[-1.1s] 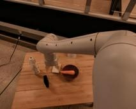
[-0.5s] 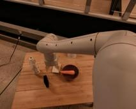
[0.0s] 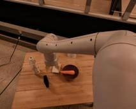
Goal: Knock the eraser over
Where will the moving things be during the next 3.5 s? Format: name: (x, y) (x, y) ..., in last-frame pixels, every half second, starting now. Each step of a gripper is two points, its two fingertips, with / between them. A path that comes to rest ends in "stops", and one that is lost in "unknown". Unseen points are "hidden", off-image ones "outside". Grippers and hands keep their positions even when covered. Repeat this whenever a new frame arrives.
black eraser: (46, 81) (46, 81) (46, 81) (46, 81) (46, 81) (45, 82) (39, 85) (38, 86)
robot's right gripper: (47, 72)/(61, 70) (47, 72)/(61, 70) (47, 72)/(61, 70) (49, 74)/(62, 72) (51, 77)/(63, 74) (47, 80)/(60, 77) (42, 81)/(54, 78) (42, 82)/(54, 78)

